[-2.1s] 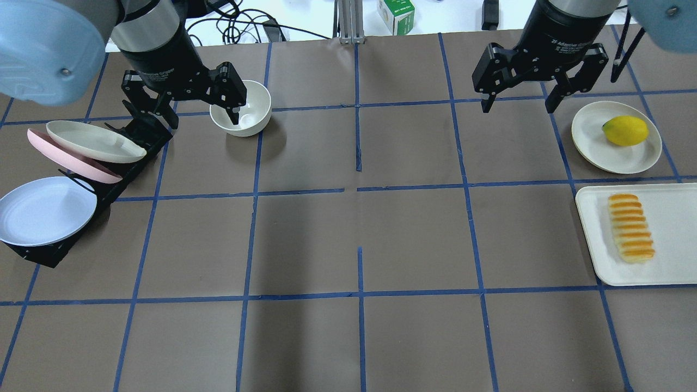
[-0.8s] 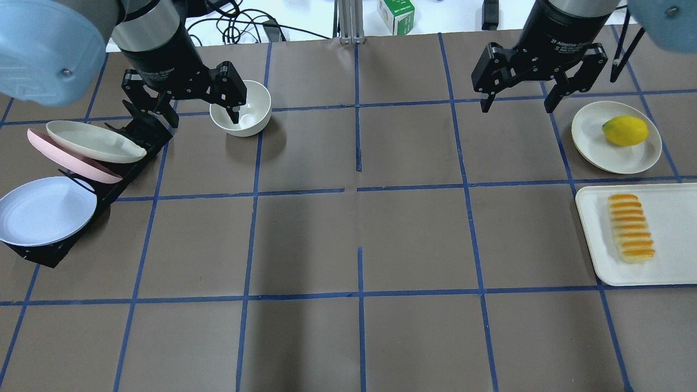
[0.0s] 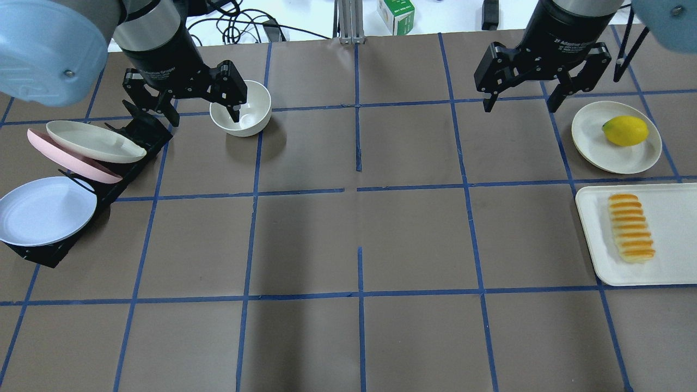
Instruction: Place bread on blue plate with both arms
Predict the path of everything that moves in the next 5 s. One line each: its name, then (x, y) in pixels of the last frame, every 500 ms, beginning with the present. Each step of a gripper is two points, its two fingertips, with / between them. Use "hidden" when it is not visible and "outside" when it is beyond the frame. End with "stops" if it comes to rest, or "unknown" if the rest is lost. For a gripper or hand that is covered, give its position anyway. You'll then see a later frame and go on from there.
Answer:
robot's left gripper: (180, 122)/(235, 118) (180, 121)/(235, 117) (179, 121)/(234, 117) (178, 121)/(233, 117) (140, 123)/(193, 113) (61, 138)/(113, 119) outside/(18, 140) outside outside outside/(3, 220) outside
robot's right gripper: (488, 108)/(547, 109) (494, 107)/(554, 107) (526, 116)/(584, 119) (588, 152)/(640, 157) (589, 195)/(636, 199) (604, 214)/(650, 216) (607, 222)/(651, 222) (606, 227)/(644, 225) (626, 231)/(640, 230) (631, 230)/(640, 229) (632, 229)/(638, 229)

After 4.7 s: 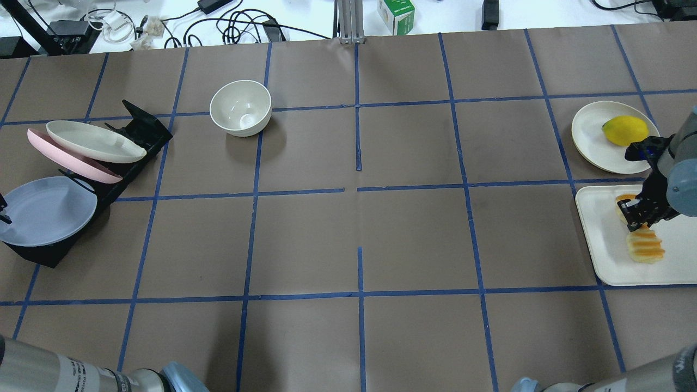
striped bread loaf: (640, 229) (642, 227) (645, 225) (647, 223) (653, 217) (659, 209) (660, 195) (660, 169) (593, 166) (521, 173) (448, 181)
blue plate: (46, 210) (31, 203) (16, 196) (1, 189) (67, 134) (179, 110) (305, 136) (362, 176) (368, 192) stops
robot's left gripper: outside/(5, 222) outside outside outside outside (125, 98)/(125, 98) (259, 133)/(259, 133) (318, 170)/(318, 170) (326, 181)/(327, 181) (287, 146)/(322, 147) (230, 137)/(279, 141)
robot's right gripper: (631, 230)/(639, 229) (633, 229)/(638, 229) (635, 226)/(641, 226) (638, 224)/(644, 223) (643, 219)/(649, 218) (652, 209)/(658, 208) (652, 196)/(658, 195) (650, 168)/(657, 166) (583, 165)/(589, 164) (489, 165)/(495, 164) (420, 173)/(425, 172)

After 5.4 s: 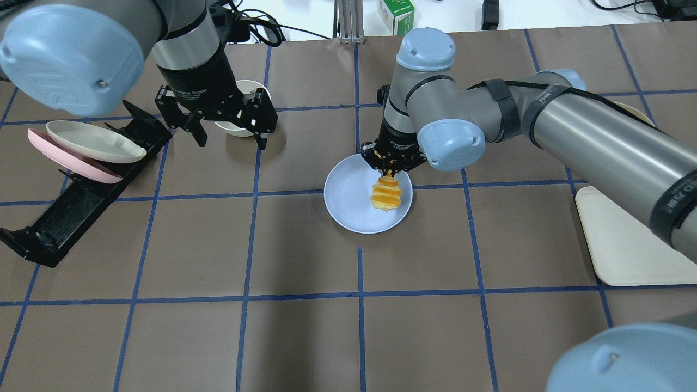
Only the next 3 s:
striped bread loaf: (387, 187) (379, 194) (375, 198) (369, 194) stops
robot's left gripper: (207, 143)/(262, 145) (180, 121)/(235, 119) (178, 120)/(234, 117) stops
robot's right gripper: (384, 176)/(389, 177) (377, 184)/(382, 185) (365, 191)/(396, 195) (369, 158)/(409, 162) (405, 139)/(452, 140) (433, 134)/(487, 135) (477, 122)/(534, 126)

